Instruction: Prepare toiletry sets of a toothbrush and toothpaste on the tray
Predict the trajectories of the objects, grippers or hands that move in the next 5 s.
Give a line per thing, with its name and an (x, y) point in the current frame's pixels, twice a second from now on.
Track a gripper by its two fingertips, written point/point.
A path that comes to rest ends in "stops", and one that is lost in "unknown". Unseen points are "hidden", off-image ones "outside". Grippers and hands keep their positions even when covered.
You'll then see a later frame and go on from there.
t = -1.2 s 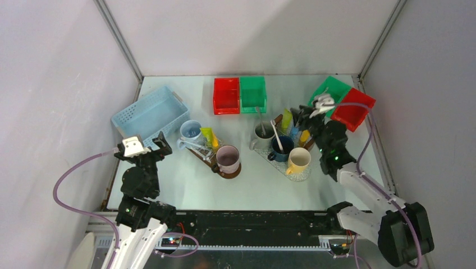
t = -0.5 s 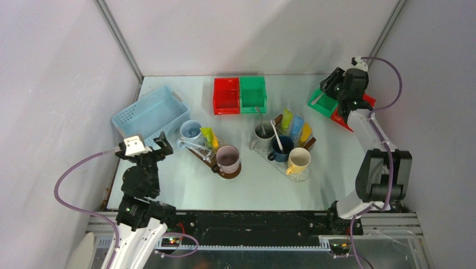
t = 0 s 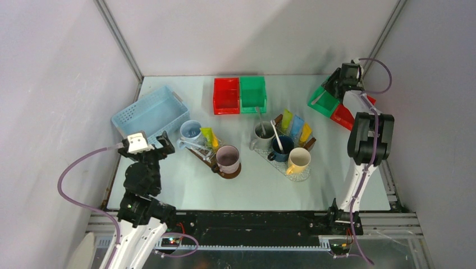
pink toothbrush: (321, 96) (321, 96) (321, 96) (324, 95) (328, 89) (333, 85) (318, 104) (302, 125) (295, 137) (295, 140) (294, 145)
robot's right gripper: (323, 84)/(328, 88) (325, 91)/(328, 94) (321, 93)/(324, 97) (320, 97)/(321, 98) (328, 87)/(329, 88) (333, 81)/(334, 81) (317, 102)/(318, 102) (299, 127)/(301, 127) (293, 136)/(294, 135) stops

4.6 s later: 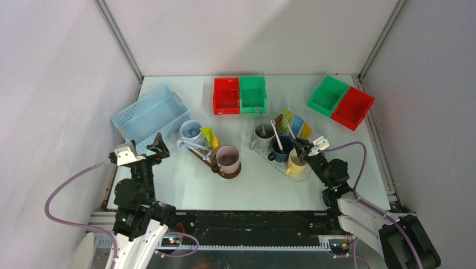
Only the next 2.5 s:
robot's left gripper: (134, 139)/(158, 132) (134, 139)/(158, 132) (134, 139)/(158, 132) (111, 146)/(137, 137) (113, 156)/(138, 145) (111, 161)/(135, 148)
robot's right gripper: (292, 137)/(294, 136) (292, 137)/(295, 135) (299, 131)/(315, 124) (347, 129)/(375, 131) (361, 138)/(390, 147) (364, 141)/(392, 151)

